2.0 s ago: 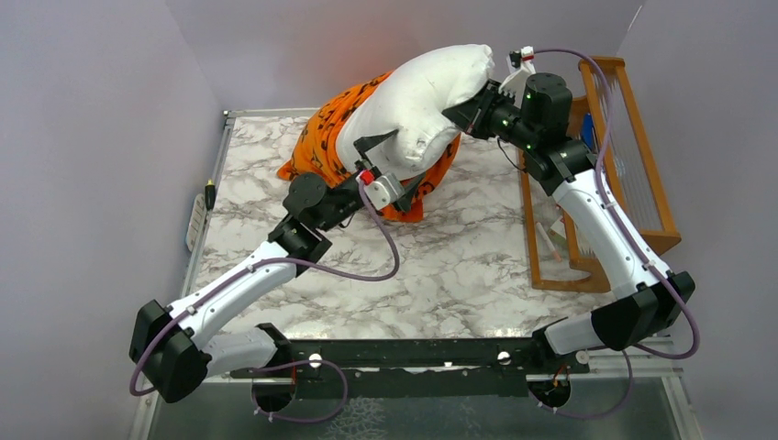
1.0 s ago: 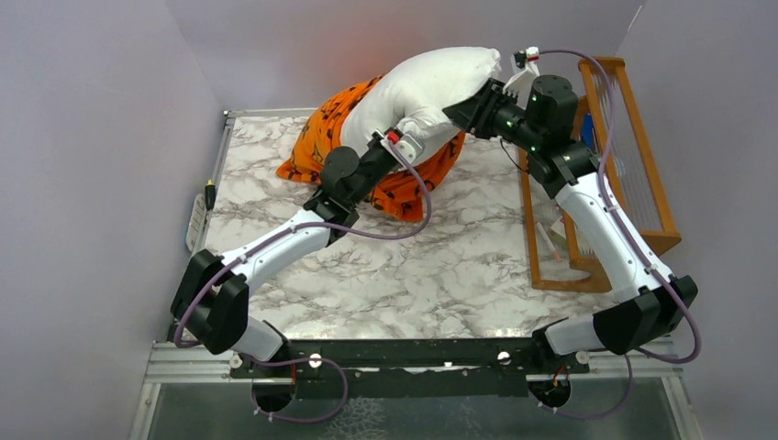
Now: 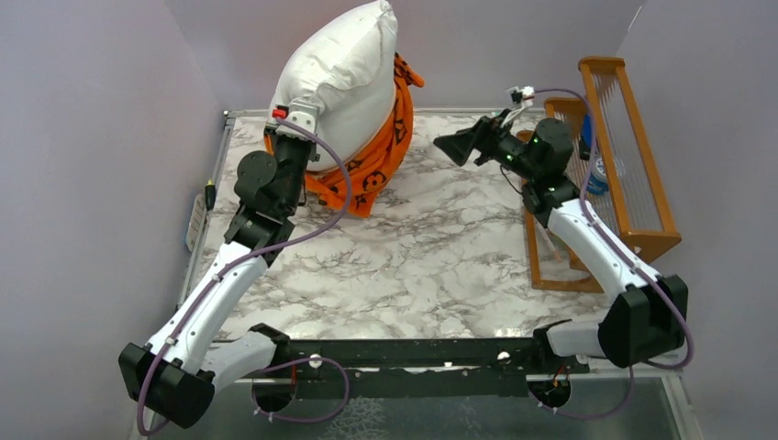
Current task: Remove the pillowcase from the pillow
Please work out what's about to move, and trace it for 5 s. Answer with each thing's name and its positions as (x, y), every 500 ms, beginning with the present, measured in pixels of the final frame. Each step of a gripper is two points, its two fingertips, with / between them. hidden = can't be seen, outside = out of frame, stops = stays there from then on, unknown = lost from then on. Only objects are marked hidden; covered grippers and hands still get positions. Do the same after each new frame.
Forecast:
white pillow: (339, 94) (315, 92) (317, 101) (316, 105) (310, 101) (303, 98) (311, 81) (324, 53) (336, 46) (332, 47) (329, 49)
orange patterned pillowcase: (350, 150) (339, 150) (331, 158) (328, 162) (314, 189) (299, 216) (309, 198) (330, 155) (332, 146) (326, 150) (325, 149)
robot's left gripper: (304, 107)/(307, 108) (282, 106)/(286, 107) (284, 116)/(288, 117) (285, 119)/(289, 120) (289, 88)/(293, 89) (284, 30)/(288, 31) outside outside outside stops
robot's right gripper: (436, 139)/(454, 132) (407, 135)/(424, 121) (378, 93)/(394, 84) (363, 100)/(364, 99) (360, 118)/(361, 118) (328, 144)/(329, 144) (353, 134)/(380, 124) (344, 165)/(371, 144) (320, 181)/(344, 162) (298, 188)/(316, 171) (291, 174)/(292, 174)

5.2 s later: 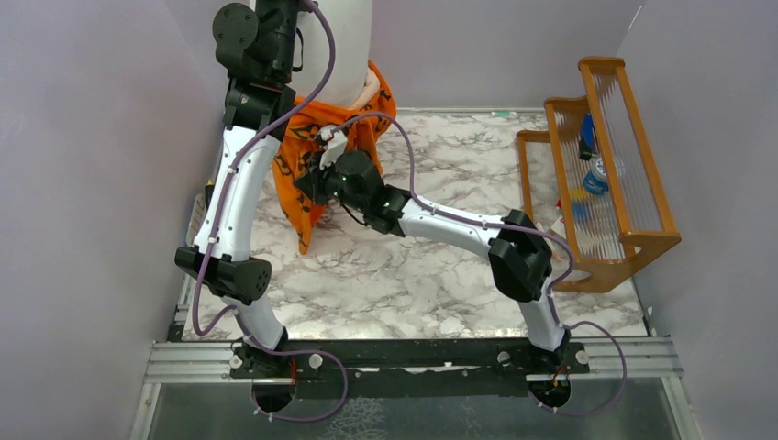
white pillow: (328, 50) (326, 62) (319, 67) (309, 67) (300, 66) (323, 68) (338, 69) (345, 70) stops
orange patterned pillowcase: (325, 148) (325, 169) (319, 177) (316, 173) (315, 165) (327, 174) (338, 173) (344, 171) (351, 167) stops
robot's right gripper: (295, 184)/(295, 184) (307, 238)/(307, 238) (314, 254)/(314, 254) (311, 266)/(331, 252) (322, 234)/(345, 208) (282, 195)/(307, 161) (282, 173)/(309, 138) (275, 174)/(300, 140) (282, 214)/(300, 183) (287, 188)/(311, 153) (276, 171)/(298, 138)

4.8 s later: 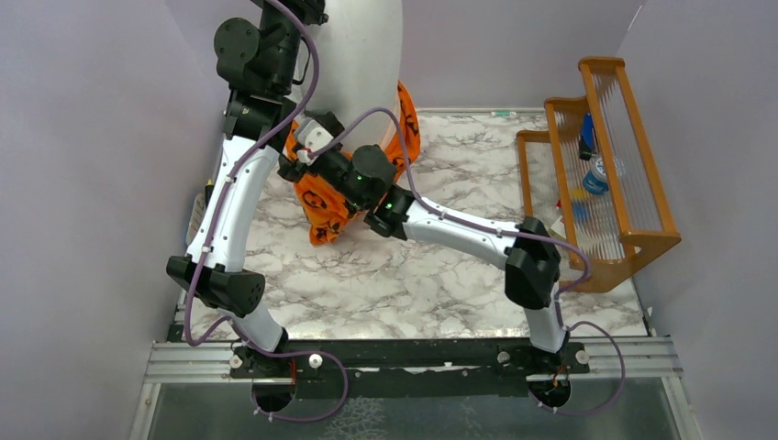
white pillow: (349, 72) (349, 73) (343, 79) (334, 88) (318, 86) (311, 90) (316, 102) (361, 112) (367, 97) (374, 105) (370, 121)
orange patterned pillowcase: (348, 168) (354, 166) (359, 171) (361, 180) (356, 180) (358, 181) (348, 195) (348, 225) (338, 202) (363, 224) (338, 235)
robot's left gripper: outside outside outside outside outside outside outside (350, 9)/(354, 13) (360, 35)/(363, 40) (358, 32)/(361, 38) (367, 38)/(369, 44)
robot's right gripper: (275, 148)/(303, 114) (278, 191)/(297, 159) (297, 236)/(313, 208) (306, 255)/(322, 230) (307, 253)/(325, 231) (319, 257)/(337, 232) (319, 240)/(331, 204) (377, 172)/(398, 150) (390, 147)/(412, 134) (413, 136)/(433, 128) (387, 174)/(397, 169)

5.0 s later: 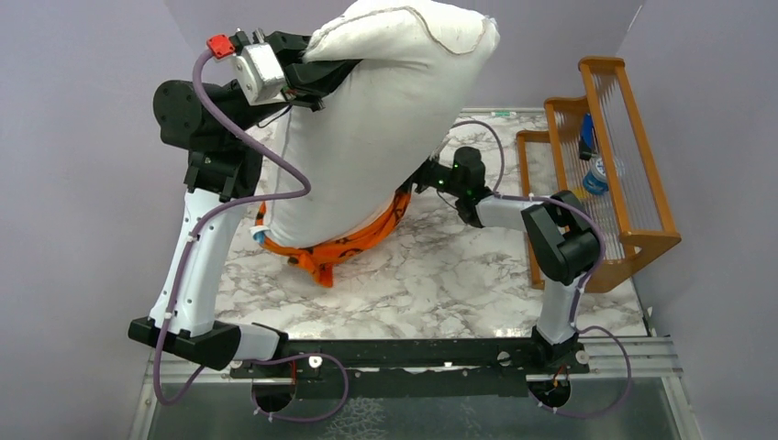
white pillow: (370, 122) (367, 110) (368, 98) (366, 88) (366, 100) (357, 104) (345, 90) (325, 101) (344, 120) (375, 115) (392, 112)
orange patterned pillowcase: (337, 236) (323, 245) (320, 251) stops
robot's left gripper: (365, 35)/(368, 41) outside outside outside outside outside outside outside outside outside outside
robot's right gripper: (383, 178)/(394, 172) (361, 222)/(372, 216) (374, 212)/(396, 203) (403, 191)/(428, 180) (413, 208)/(439, 196) (409, 207)/(433, 193) (444, 153)/(479, 157) (416, 177)/(443, 162) (404, 167)/(420, 133) (431, 172)/(454, 135) (428, 178)/(451, 146)

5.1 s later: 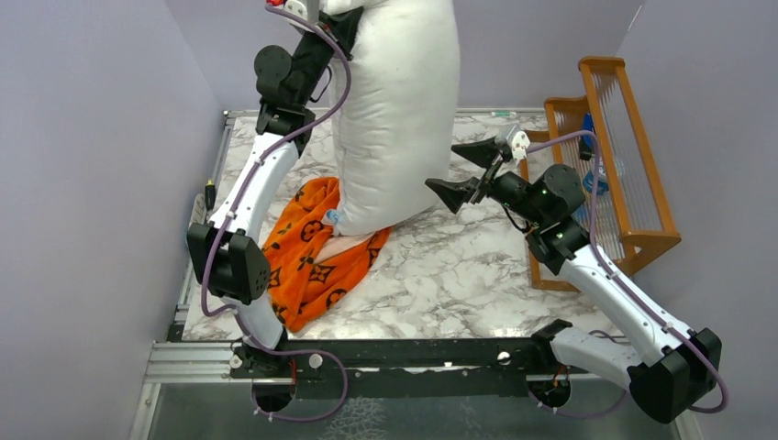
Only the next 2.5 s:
white pillow: (395, 112) (350, 122) (356, 137) (412, 171) stops
orange patterned pillowcase: (317, 255) (319, 254) (322, 253) (334, 251) (340, 249) (340, 249)
robot's left gripper: (354, 4)/(357, 5) (266, 44)/(274, 43) (283, 81)/(285, 81) (321, 144)/(338, 142) (295, 122)/(332, 121) (267, 120)/(310, 125)
robot's right gripper: (428, 177)/(452, 146) (424, 180)/(448, 152) (422, 184)/(444, 159) (423, 181)/(447, 162) (427, 163)/(456, 155) (439, 166)/(468, 166)

